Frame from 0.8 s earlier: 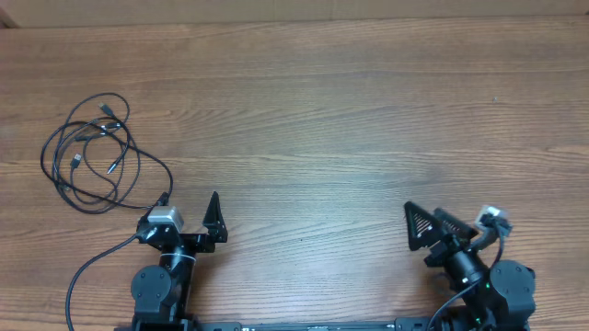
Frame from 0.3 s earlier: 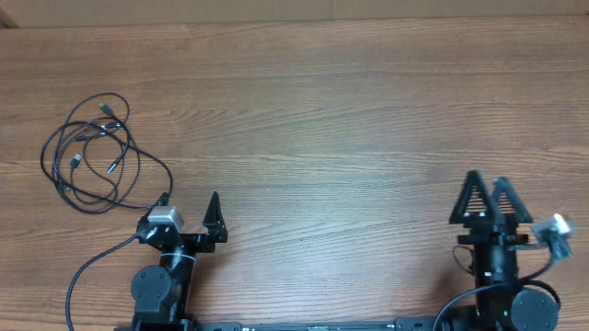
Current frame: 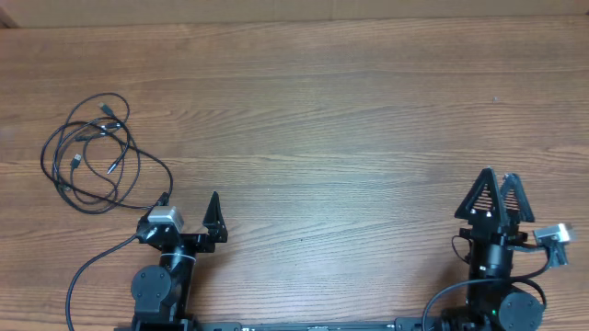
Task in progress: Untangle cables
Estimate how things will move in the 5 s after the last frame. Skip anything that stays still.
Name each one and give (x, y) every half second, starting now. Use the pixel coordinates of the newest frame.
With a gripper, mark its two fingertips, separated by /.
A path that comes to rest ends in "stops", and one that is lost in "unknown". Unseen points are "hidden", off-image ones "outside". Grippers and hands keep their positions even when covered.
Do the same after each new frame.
robot's right gripper: (488, 171)/(510, 176) (507, 174)/(505, 186) (494, 176)/(493, 196) (492, 177)/(492, 198) (460, 173)/(495, 187) (428, 184)/(478, 184) stops

